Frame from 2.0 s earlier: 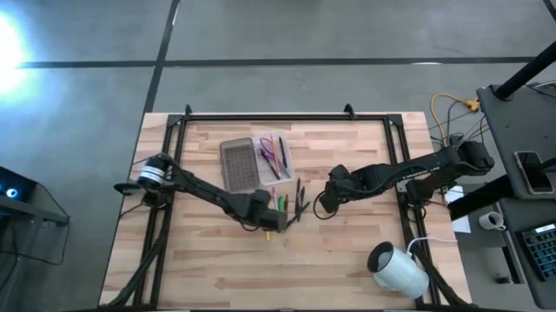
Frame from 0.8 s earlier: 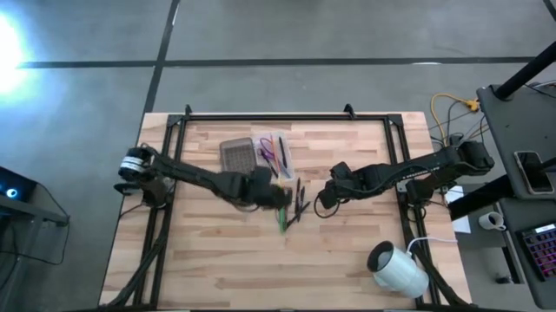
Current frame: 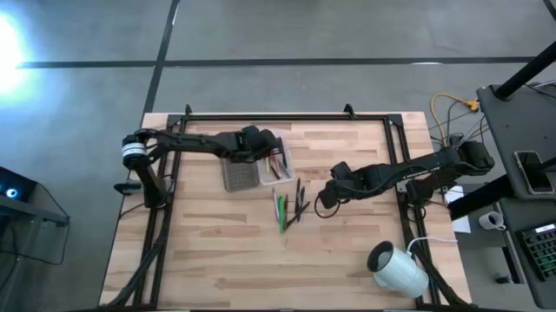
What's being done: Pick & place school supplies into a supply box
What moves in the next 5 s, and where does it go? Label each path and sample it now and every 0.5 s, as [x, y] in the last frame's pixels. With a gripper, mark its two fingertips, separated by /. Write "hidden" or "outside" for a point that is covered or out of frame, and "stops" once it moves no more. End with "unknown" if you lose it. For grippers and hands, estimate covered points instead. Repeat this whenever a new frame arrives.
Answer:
robot's left gripper: [267, 150]/[268, 149] [264, 148]/[269, 147] [268, 156]/[274, 156] [265, 184]/[271, 187] [259, 192]/[265, 195] [256, 197]/[262, 200] stops
robot's right gripper: [331, 189]/[337, 186] [331, 189]/[336, 186] [328, 195]/[333, 192] [317, 208]/[320, 203] [311, 218]/[310, 212] [308, 212]/[306, 206] [302, 212]/[300, 205] [301, 215]/[299, 207] [302, 213]/[300, 206] [302, 216]/[299, 209] [301, 217]/[298, 210]

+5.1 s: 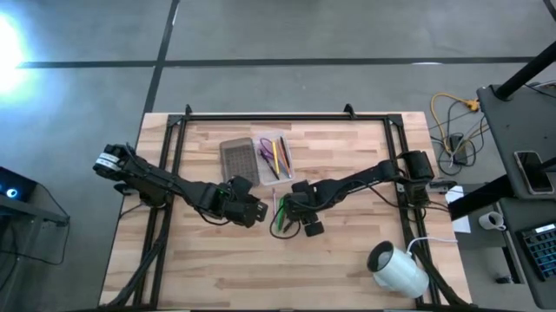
black pen: [294, 216] [290, 210] [291, 201] [289, 165] [282, 162] [271, 166] stops
robot's left gripper: [254, 197]/[260, 200] [254, 197]/[260, 200] [252, 194]/[259, 197] [248, 190]/[255, 194] [249, 190]/[255, 194] [248, 190]/[254, 194] [254, 193]/[260, 195] [261, 194]/[267, 197] [266, 199]/[273, 202] stops
robot's right gripper: [301, 218]/[299, 211] [303, 218]/[303, 217] [300, 215]/[300, 214] [286, 174]/[287, 174] [283, 164]/[287, 163] [287, 178]/[291, 174] [306, 183]/[311, 177] [314, 184]/[320, 179] stops

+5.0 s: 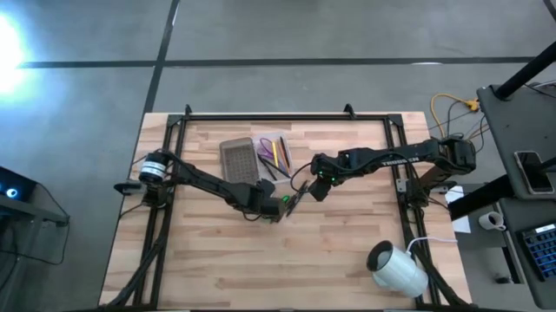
lavender pen: [268, 203] [268, 203] hidden hidden hidden [271, 156] stops
robot's left gripper: [265, 201]/[271, 204] [271, 205]/[271, 206] [281, 184]/[281, 184] [275, 154]/[275, 154] [269, 150]/[274, 149] [273, 162]/[279, 162] [275, 171]/[280, 174] [273, 188]/[278, 192] [268, 191]/[274, 195] stops
robot's right gripper: [318, 185]/[323, 179] [319, 185]/[323, 180] [319, 184]/[323, 180] [324, 179]/[328, 176] [319, 187]/[323, 183] [315, 187]/[317, 183] [315, 200]/[316, 195] [316, 208]/[313, 199] [306, 209]/[303, 200] [304, 209]/[300, 202] [300, 209]/[297, 203]

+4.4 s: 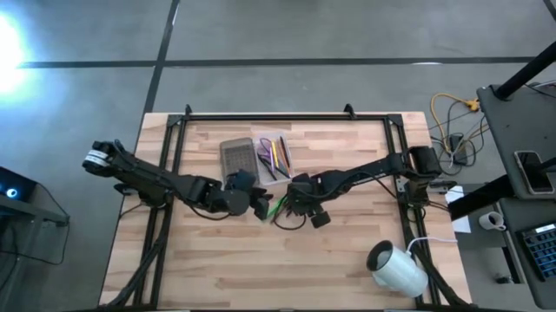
black pen: [297, 201] [296, 201] [296, 201] [295, 201] [294, 201] [294, 201] [299, 197] [297, 179] [285, 156] [278, 155] [271, 154]
robot's left gripper: [267, 191]/[272, 195] [267, 192]/[272, 196] [267, 192]/[272, 196] [267, 192]/[272, 196] [267, 192]/[272, 196] [267, 192]/[272, 196] [267, 192]/[272, 196] [266, 193]/[271, 197] [265, 200]/[270, 205] [263, 203]/[268, 208] [264, 199]/[269, 203]
robot's right gripper: [304, 209]/[301, 202] [301, 210]/[298, 203] [297, 206]/[294, 199] [299, 205]/[297, 199] [297, 204]/[295, 198] [302, 205]/[301, 199] [310, 208]/[309, 207] [295, 187]/[296, 186] [279, 161]/[280, 161] [275, 158]/[280, 157] [290, 176]/[296, 169]

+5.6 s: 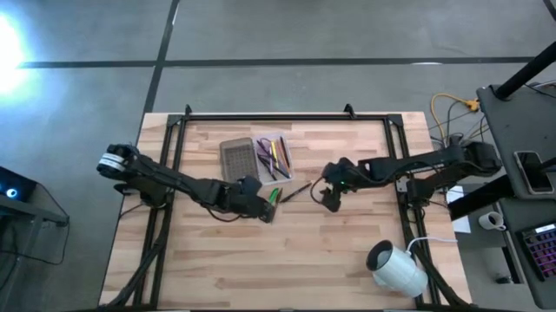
green pen: [270, 205] [270, 205] hidden hidden [265, 204] [265, 204] hidden [267, 150] stops
robot's left gripper: [265, 201]/[270, 205] [266, 211]/[271, 214] [267, 205]/[272, 208] [268, 202]/[273, 205] [266, 201]/[270, 204] [267, 203]/[268, 203] [274, 184]/[274, 184] [271, 149]/[271, 149] [267, 150]/[269, 149] [270, 151]/[276, 150] [272, 168]/[279, 169]
robot's right gripper: [320, 192]/[324, 183] [313, 185]/[318, 177] [314, 186]/[318, 177] [314, 186]/[318, 177] [314, 186]/[318, 177] [314, 186]/[318, 177] [314, 177]/[321, 171] [314, 176]/[321, 171] [314, 175]/[321, 169] [313, 181]/[319, 174] [311, 194]/[313, 184]

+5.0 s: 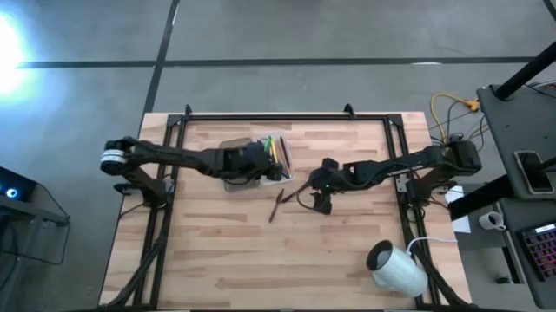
black pen: [296, 192] [296, 192] [296, 192] [296, 192] [295, 192] [294, 185] [291, 176] [286, 168] [281, 159] stops
robot's left gripper: [272, 168]/[279, 169] [258, 172]/[264, 173] [245, 176]/[251, 177] [229, 174]/[233, 174] [224, 168]/[228, 168] [231, 167]/[235, 167] [232, 166]/[237, 167] [232, 166]/[236, 166] [231, 166]/[235, 167] [234, 177]/[238, 179] [236, 190]/[238, 197]
robot's right gripper: [311, 194]/[313, 184] [304, 196]/[301, 186] [303, 196]/[300, 186] [300, 199]/[299, 191] [301, 195]/[299, 189] [305, 199]/[305, 198] [273, 160]/[274, 160] [278, 156]/[280, 156] [277, 159]/[282, 157] [282, 189]/[289, 185] [280, 199]/[286, 196]

